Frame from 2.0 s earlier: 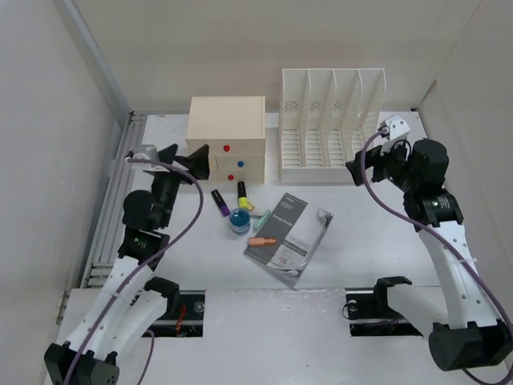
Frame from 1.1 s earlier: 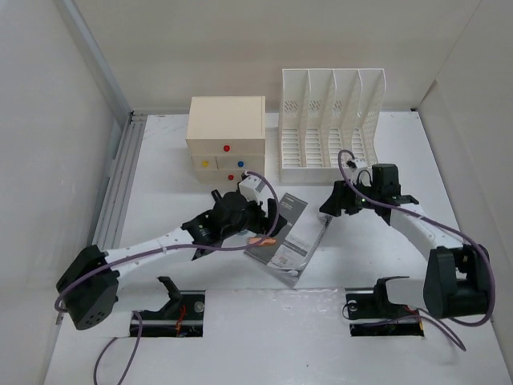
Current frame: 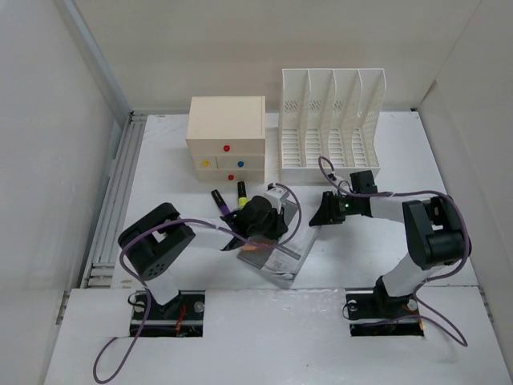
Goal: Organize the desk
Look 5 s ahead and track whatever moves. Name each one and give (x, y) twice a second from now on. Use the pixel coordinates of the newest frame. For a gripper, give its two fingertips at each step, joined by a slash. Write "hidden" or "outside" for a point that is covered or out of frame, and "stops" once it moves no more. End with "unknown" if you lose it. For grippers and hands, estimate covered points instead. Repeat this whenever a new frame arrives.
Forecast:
gray setup guide booklet: (282, 241) (298, 231) (317, 177) (340, 132) (334, 119) (314, 123) (319, 126) (323, 128) (327, 128) stops
orange highlighter: (254, 245) (271, 237) (276, 237) stops
robot's left gripper: (287, 228)/(288, 228) (291, 215)/(304, 223) (283, 204)/(297, 212) (279, 202)/(294, 210) (275, 203)/(290, 212) (272, 208)/(286, 217) (270, 206)/(285, 215) (233, 173)/(257, 172) (225, 151)/(240, 148) (221, 148)/(234, 145) (221, 158)/(233, 155)
robot's right gripper: (309, 224)/(312, 224) (325, 207)/(326, 207) (338, 160)/(339, 159) (361, 125)/(364, 125) (352, 103)/(354, 102) (309, 107)/(311, 106) (316, 115)/(318, 114) (299, 120)/(324, 103) (296, 167)/(298, 163) stops

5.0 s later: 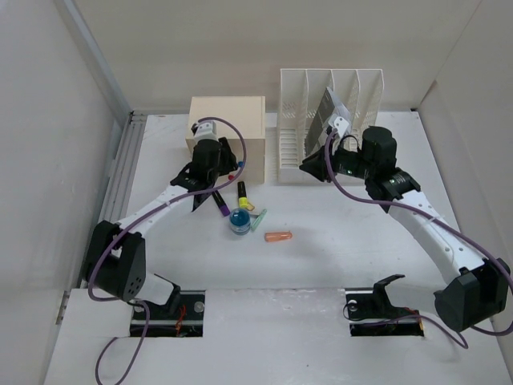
blue round jar: (240, 221) (240, 221) (240, 221) (240, 221) (240, 221) (240, 221) (240, 221) (238, 220) (236, 219) (236, 219) (229, 211)
wide cream drawer with red knob: (226, 146) (226, 146) (226, 146) (226, 148) (226, 152) (226, 157) stops
robot's left gripper: (221, 159)/(233, 156) (220, 155)/(232, 153) (220, 147)/(229, 144) (224, 148)/(229, 147) (225, 160)/(229, 159) (224, 169)/(229, 168) (216, 186)/(242, 181) (182, 185)/(208, 179) (181, 188)/(208, 182) (181, 188)/(205, 183) (179, 189)/(200, 184)
robot's right gripper: (299, 166)/(301, 162) (298, 166)/(301, 162) (298, 166)/(300, 163) (298, 166)/(300, 163) (298, 167)/(300, 163) (297, 168)/(299, 164) (277, 198)/(280, 175) (254, 241)/(249, 216) (240, 227)/(238, 203) (235, 229)/(234, 212) (231, 221)/(227, 202)

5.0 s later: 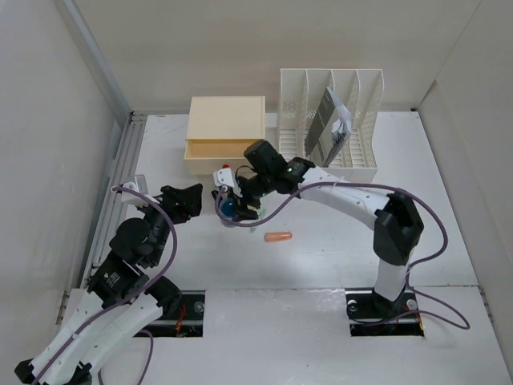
blue round jar: (229, 211) (223, 159) (234, 144) (238, 141) (238, 142) hidden hidden hidden hidden hidden hidden
wide cream drawer with red knob: (225, 157) (225, 157) (225, 157) (225, 157) (225, 158) (225, 158) (226, 157) (226, 153) (226, 146) stops
robot's left gripper: (179, 189)/(200, 184) (178, 189)/(199, 184) (179, 189)/(200, 184) (179, 189)/(200, 184) (180, 188)/(200, 184) (181, 188)/(201, 184) (181, 188)/(202, 184) (183, 187)/(203, 182) (201, 195)/(216, 188) (201, 190)/(213, 182) (197, 171)/(208, 163)
robot's right gripper: (231, 221)/(227, 201) (222, 169)/(224, 147) (230, 148)/(239, 129) (233, 153)/(242, 134) (232, 155)/(241, 134) (234, 156)/(234, 156) (234, 170)/(234, 170) (239, 159)/(239, 159) (242, 150)/(242, 150) (254, 143)/(262, 129) (270, 151)/(273, 143)

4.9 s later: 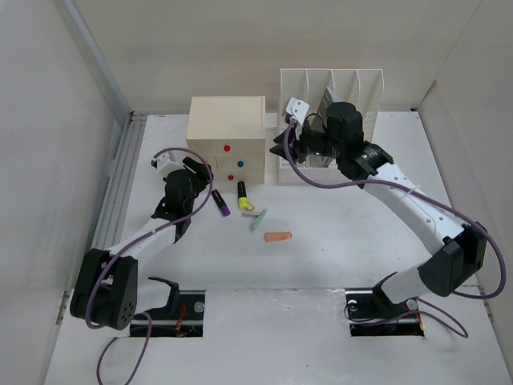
small cream drawer with yellow knob: (205, 162) (205, 162) (205, 162) (205, 162) (203, 171) stops
robot's left gripper: (196, 174)/(207, 165) (203, 165)/(209, 161) (200, 168)/(208, 162) (203, 165)/(207, 162) (201, 182)/(204, 180) (196, 191)/(209, 181) (193, 192)/(206, 184) (170, 167)/(181, 164) (169, 174)/(182, 171) stops
robot's right gripper: (268, 149)/(272, 141) (271, 154)/(273, 147) (271, 155)/(273, 148) (271, 155)/(273, 148) (268, 164)/(270, 157) (262, 183)/(264, 168) (257, 206)/(256, 193) (250, 216)/(250, 205) (246, 216)/(248, 202) (248, 219)/(250, 205) (251, 215)/(251, 214)

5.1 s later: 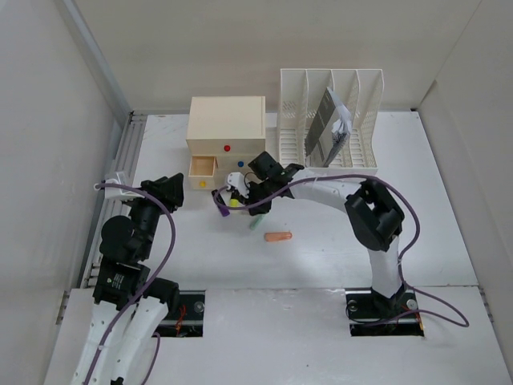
off-white eraser stick: (249, 212) (239, 193) (210, 154) (202, 165) hidden hidden hidden hidden hidden hidden hidden
robot's left gripper: (167, 176)/(180, 173) (165, 176)/(178, 173) (160, 178)/(173, 174) (159, 180)/(172, 176) (159, 180)/(172, 176) (158, 181)/(172, 176) (157, 182)/(172, 178) stops
robot's right gripper: (250, 214)/(250, 213) (236, 194)/(236, 193) (211, 159)/(211, 158) (204, 167)/(204, 166) (202, 174)/(204, 163) (210, 166)/(210, 163) (243, 194)/(242, 191) (246, 186)/(243, 181) (249, 192)/(246, 187) (246, 196)/(243, 190) (244, 190)/(241, 185)

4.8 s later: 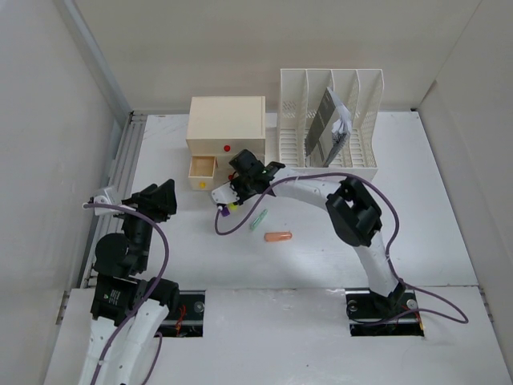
robot's right gripper: (244, 190)/(241, 184) (244, 188)/(244, 188) (239, 182)/(239, 182) (240, 183)/(240, 183) (249, 190)/(249, 190) (252, 194)/(252, 193) (253, 202)/(251, 195) (263, 201)/(260, 192) (261, 200)/(258, 191) (261, 205)/(258, 196) (261, 206)/(258, 199)

